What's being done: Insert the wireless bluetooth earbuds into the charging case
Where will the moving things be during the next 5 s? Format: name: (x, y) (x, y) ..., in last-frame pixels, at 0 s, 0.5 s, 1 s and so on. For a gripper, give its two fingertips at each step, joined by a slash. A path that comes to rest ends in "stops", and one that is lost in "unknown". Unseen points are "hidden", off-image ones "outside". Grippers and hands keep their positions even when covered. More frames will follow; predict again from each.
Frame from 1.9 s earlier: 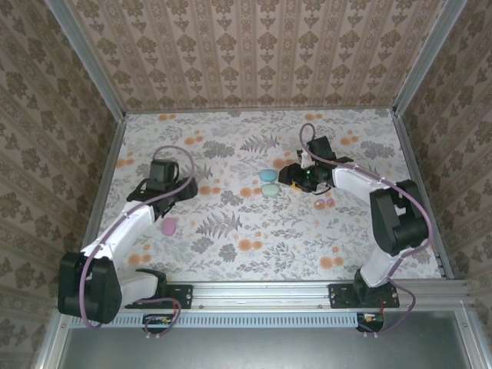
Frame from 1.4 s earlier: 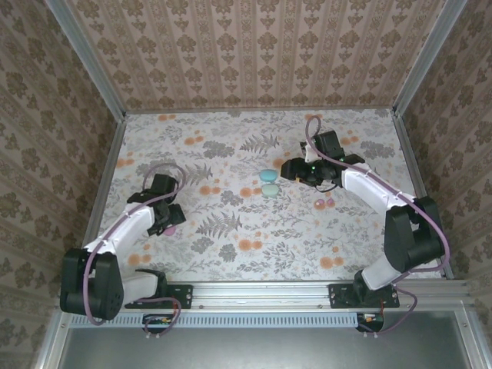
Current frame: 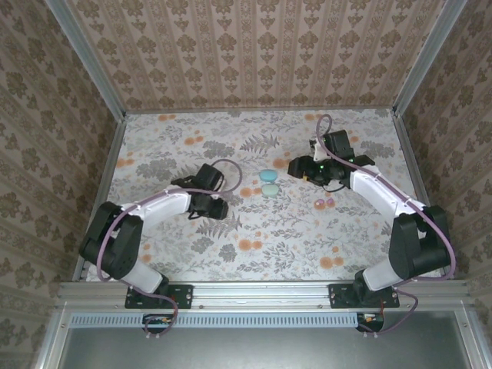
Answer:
pink charging case: hidden (246, 200) (254, 198) (255, 197) (255, 196) (256, 193) (257, 184) (258, 157) (255, 146) stops
robot's left gripper: (213, 211)/(222, 213) (242, 206)/(249, 212) (253, 195)/(256, 204) (255, 193)/(258, 202) (255, 192)/(259, 201) (255, 191)/(259, 200) (252, 184)/(261, 202) (234, 157)/(247, 176) (243, 139)/(253, 158) (250, 140)/(255, 156) (252, 142)/(256, 154)
robot's right gripper: (289, 171)/(301, 176) (289, 174)/(299, 181) (274, 176)/(281, 183) (258, 184)/(265, 190) (255, 193)/(261, 197) (255, 190)/(260, 194) (256, 190)/(260, 192) (262, 152)/(263, 156) (259, 140)/(258, 145) stops

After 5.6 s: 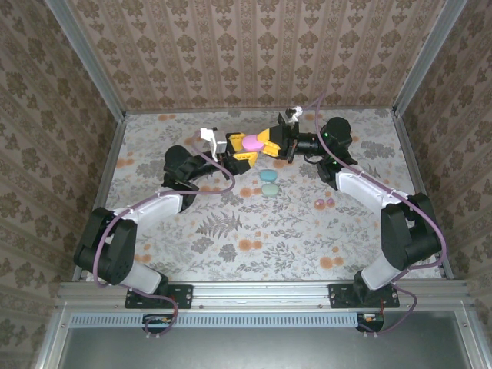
pink charging case: (253, 143) (253, 143) (253, 143) (254, 143) (256, 150) (257, 153) (256, 150) (256, 146) stops
robot's left gripper: (253, 141)/(257, 154) (253, 141)/(257, 153) (253, 141)/(257, 153) (254, 143)/(257, 152) (255, 151)/(258, 158) (255, 155)/(258, 162) (255, 148)/(259, 159) (255, 142)/(259, 155) stops
robot's right gripper: (258, 139)/(257, 143) (258, 139)/(257, 143) (257, 139)/(257, 144) (257, 139)/(257, 144) (256, 146)/(257, 152) (258, 150)/(259, 156) (259, 147)/(259, 152) (259, 142)/(258, 147) stops

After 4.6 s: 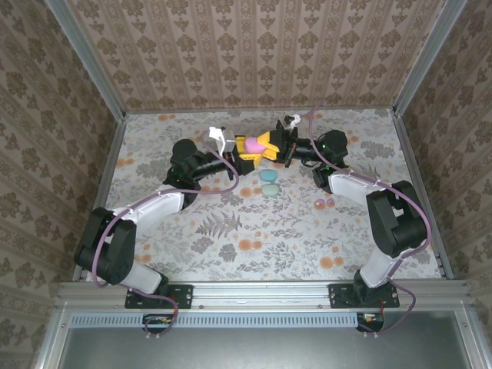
pink charging case: (255, 145) (255, 145) (256, 145) (256, 145) (258, 154) (263, 162) (264, 162) (264, 163) (264, 165) (264, 163) (263, 161)
robot's left gripper: (257, 144)/(261, 156) (257, 144)/(261, 156) (257, 143)/(261, 154) (257, 145)/(260, 153) (259, 153)/(262, 161) (263, 161)/(265, 170) (264, 162)/(266, 171) stops
robot's right gripper: (258, 141)/(257, 146) (258, 140)/(257, 145) (258, 140)/(257, 145) (258, 141)/(257, 147) (269, 144)/(274, 150) (277, 170)/(287, 162) (277, 178)/(286, 166) (273, 175)/(283, 164) (271, 174)/(281, 164) (274, 168)/(284, 161) (273, 159)/(283, 155)

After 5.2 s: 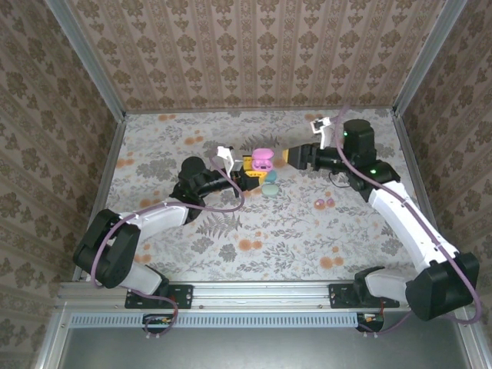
pink charging case: (262, 160) (258, 157) (255, 155) stops
robot's left gripper: (263, 164)/(266, 172) (258, 159)/(261, 167) (256, 159)/(260, 167) stops
robot's right gripper: (283, 153)/(293, 151) (317, 182)/(326, 186) (317, 201)/(328, 207) (312, 205)/(322, 210) (312, 201)/(322, 206) (313, 197)/(322, 200) (309, 195)/(317, 197) (310, 198)/(316, 198) stops

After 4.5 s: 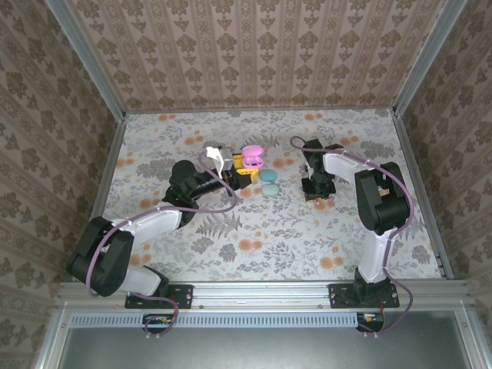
pink charging case: (252, 156) (252, 156) (248, 155) (240, 152) (240, 153) (241, 152) (243, 153) (246, 154) stops
pink earbud: (317, 201) hidden hidden (273, 168) (272, 159) (264, 157) (256, 158) (248, 158) (244, 160) stops
robot's left gripper: (253, 161)/(257, 169) (253, 161)/(257, 169) (245, 158)/(249, 165) (239, 155)/(243, 163) (240, 158)/(245, 165) (242, 158)/(246, 165) (246, 157)/(250, 165) stops
robot's right gripper: (310, 200)/(317, 200) (311, 200)/(315, 200) (279, 175)/(281, 177) (271, 164)/(272, 167) (271, 152)/(272, 156) (264, 152)/(264, 156) (250, 154)/(251, 155) (247, 155)/(249, 156) (242, 154)/(245, 156) stops

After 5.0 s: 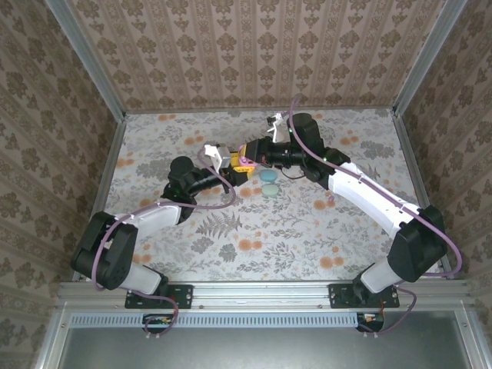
robot's right gripper: (241, 153)/(244, 154) (242, 154)/(245, 155) (243, 155)/(245, 156) (242, 156)/(246, 157) (243, 155)/(248, 156) (247, 155)/(255, 158) (307, 147)/(315, 150) (330, 192)/(339, 197) (326, 199)/(335, 204) (315, 194)/(324, 199) (313, 186)/(322, 191)

